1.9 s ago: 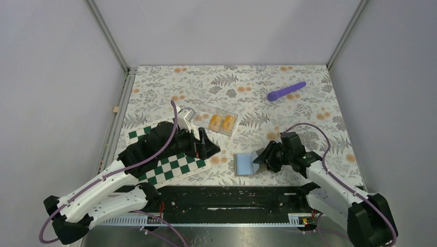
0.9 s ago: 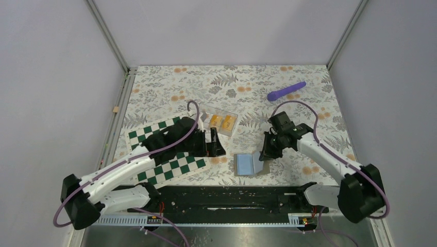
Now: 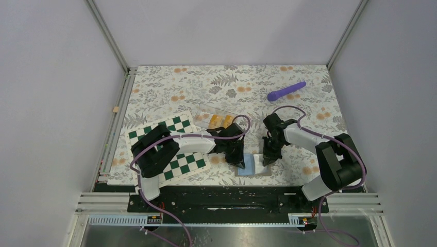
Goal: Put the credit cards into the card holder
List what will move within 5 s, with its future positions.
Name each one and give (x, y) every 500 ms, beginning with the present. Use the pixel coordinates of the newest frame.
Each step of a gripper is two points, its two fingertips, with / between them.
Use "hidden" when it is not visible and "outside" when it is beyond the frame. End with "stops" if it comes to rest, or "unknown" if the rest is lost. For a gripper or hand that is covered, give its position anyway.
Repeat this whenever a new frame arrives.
clear plastic box of orange cards: (215, 119) (215, 119) (215, 119) (215, 120) (215, 121) (218, 125) (225, 134) stops
robot's left gripper: (244, 167)/(244, 167) (242, 167)/(243, 167) (237, 143)/(246, 143) (213, 130)/(225, 128) (209, 142)/(221, 140) (209, 145)/(221, 143) (214, 142)/(226, 140) (227, 137)/(233, 135) (231, 135)/(234, 135) (233, 138)/(234, 138) (237, 137)/(237, 137)
robot's right gripper: (264, 164)/(264, 164) (264, 165)/(264, 165) (257, 146)/(260, 147) (238, 121)/(246, 124) (232, 123)/(237, 125) (238, 127)/(239, 128) (244, 133)/(247, 133) (242, 125)/(250, 127) (243, 130)/(248, 132) (245, 134)/(247, 134) (245, 134)/(246, 135)

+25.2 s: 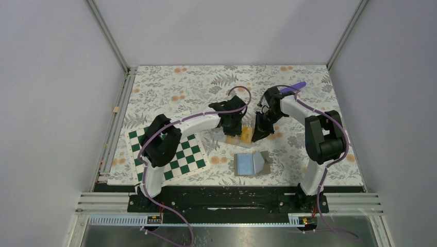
robot's left gripper: (235, 135)/(239, 135) (238, 133)/(241, 133) (240, 134)/(241, 134) (246, 132)/(246, 132) (242, 129)/(245, 129) (242, 130)/(243, 130) (248, 130)/(248, 130) (240, 133)/(245, 133) (230, 126)/(236, 125) (226, 130)/(233, 129) (210, 125)/(216, 124)

